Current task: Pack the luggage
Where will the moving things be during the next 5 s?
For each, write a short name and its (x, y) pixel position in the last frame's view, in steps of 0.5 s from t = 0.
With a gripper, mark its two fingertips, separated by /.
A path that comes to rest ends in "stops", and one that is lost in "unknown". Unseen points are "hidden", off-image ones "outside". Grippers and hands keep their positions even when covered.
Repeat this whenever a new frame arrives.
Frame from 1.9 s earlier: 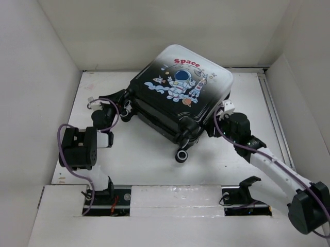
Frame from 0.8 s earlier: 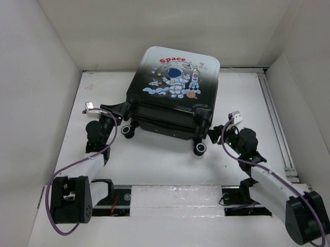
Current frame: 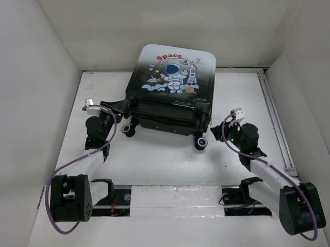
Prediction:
black and white astronaut suitcase: (171, 91) (171, 91) (171, 91) (171, 91) (171, 91) (167, 88) (159, 83) stops
robot's left gripper: (125, 105)/(127, 100) (126, 105)/(128, 99) (126, 105)/(128, 99) (126, 105)/(128, 99) (125, 105)/(128, 100) (124, 103)/(126, 97) (114, 97)/(115, 90) stops
robot's right gripper: (210, 128)/(215, 127) (209, 124)/(214, 123) (207, 120)/(210, 118) (210, 120)/(210, 120) (207, 129)/(207, 129) (206, 118)/(215, 115) (190, 122)/(191, 120) (202, 118)/(206, 114) (199, 109)/(203, 101) (198, 114)/(198, 110) (199, 117)/(199, 114)

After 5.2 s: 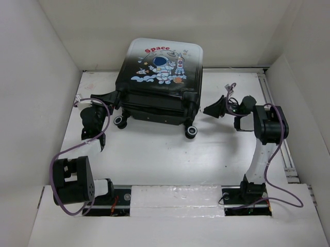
black and white astronaut suitcase: (159, 83) (159, 83) (159, 83) (159, 83) (160, 84) (163, 89) (164, 93) stops
robot's left gripper: (115, 98)/(116, 91) (115, 98)/(116, 91) (115, 98)/(116, 91) (115, 98)/(116, 92) (115, 98)/(116, 92) (110, 98)/(111, 91) (107, 102)/(110, 93) (155, 105)/(167, 105) (171, 133)/(188, 140) (178, 128)/(186, 131) (179, 129)/(187, 132)
robot's right gripper: (204, 112)/(204, 109) (198, 108)/(198, 105) (198, 110)/(198, 109) (196, 115)/(196, 113) (195, 117)/(195, 117) (186, 130)/(186, 129) (183, 139)/(183, 139) (187, 135)/(187, 135) (189, 135)/(190, 135) (189, 138)/(189, 138) (189, 143)/(189, 142)

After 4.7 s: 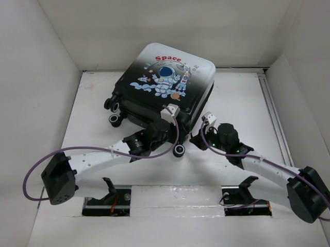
black and white astronaut suitcase: (164, 93) (166, 93) (167, 91) (167, 90) (167, 90) (167, 90) (167, 89) (166, 86) (168, 86) (171, 86) (171, 86)
robot's left gripper: (178, 128)/(186, 131) (180, 129)/(188, 132) (187, 126)/(194, 128) (185, 126)/(192, 128) (186, 127)/(193, 128) (186, 126)/(193, 128) (187, 127)/(194, 129) (184, 120)/(191, 121) (192, 121)/(199, 121) (181, 91)/(199, 93) (111, 102)/(126, 91)
robot's right gripper: (189, 140)/(189, 139) (187, 145)/(187, 144) (168, 147)/(168, 147) (179, 143)/(183, 140) (188, 135)/(194, 133) (187, 134)/(187, 134) (178, 136)/(178, 136) (170, 128)/(171, 128) (167, 136)/(172, 136) (152, 162)/(162, 152) (171, 130)/(172, 129)

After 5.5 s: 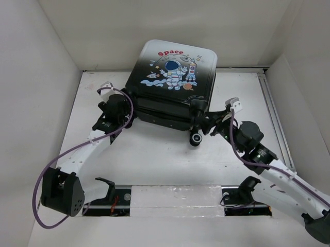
black and white astronaut suitcase: (171, 86) (172, 85) (172, 84) (172, 84) (172, 84) (181, 85) (186, 85) stops
robot's left gripper: (117, 108)/(132, 99) (130, 96)/(131, 95) (143, 112)/(144, 112) (133, 111)/(150, 104) (124, 113)/(141, 104) (126, 116)/(143, 107) (149, 127)/(167, 126) (158, 124)/(176, 124) (158, 121)/(178, 119) (163, 119)/(178, 118) (164, 116)/(173, 115)
robot's right gripper: (196, 117)/(205, 112) (197, 118)/(209, 113) (200, 110)/(212, 105) (199, 111)/(214, 105) (187, 116)/(203, 113) (204, 112)/(218, 111) (228, 108)/(230, 108) (222, 106)/(223, 105) (218, 107)/(220, 106) (213, 108)/(221, 106) (212, 124)/(214, 123)

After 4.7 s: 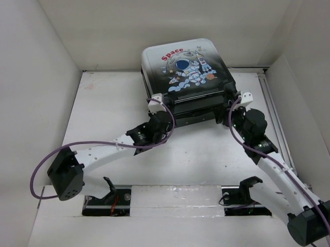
black and white astronaut suitcase: (187, 84) (187, 85) (188, 86) (188, 87) (188, 87) (187, 87) (187, 88) (189, 87) (193, 86) (196, 87) (197, 89)
robot's left gripper: (167, 117)/(174, 116) (162, 116)/(171, 115) (162, 118)/(171, 117) (163, 118)/(172, 117) (164, 118)/(173, 118) (163, 119)/(172, 119) (164, 120)/(173, 119) (169, 120)/(178, 120) (169, 117)/(178, 116) (183, 121)/(191, 120) (184, 123)/(192, 122)
robot's right gripper: (213, 108)/(224, 105) (211, 124)/(214, 123) (221, 117)/(228, 116) (220, 119)/(225, 119) (217, 118)/(222, 118) (220, 116)/(223, 115) (216, 117)/(216, 117) (181, 133)/(181, 132) (156, 129)/(156, 129) (142, 158)/(142, 158) (176, 160)/(181, 156)

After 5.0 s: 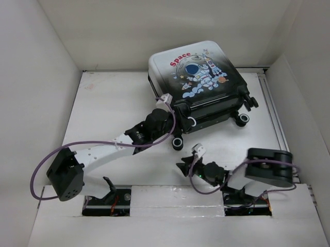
black and white astronaut suitcase: (197, 89) (197, 89) (197, 89) (197, 89) (197, 89) (196, 89) (190, 89) (171, 89) (169, 86) stops
robot's left gripper: (184, 123)/(192, 122) (177, 118)/(189, 119) (166, 131)/(171, 131) (172, 133)/(177, 133) (164, 119)/(169, 118) (173, 116)/(189, 118) (180, 123)/(192, 125) (185, 132)/(196, 134) (191, 126)/(199, 127) stops
robot's right gripper: (175, 162)/(180, 158) (193, 127)/(196, 127) (182, 125)/(194, 118) (186, 126)/(198, 119) (241, 64)/(242, 64) (228, 60)/(237, 62) (223, 61)/(231, 60) (177, 65)/(185, 60) (206, 79)/(208, 78) (202, 139)/(202, 138) (188, 133)/(193, 129)

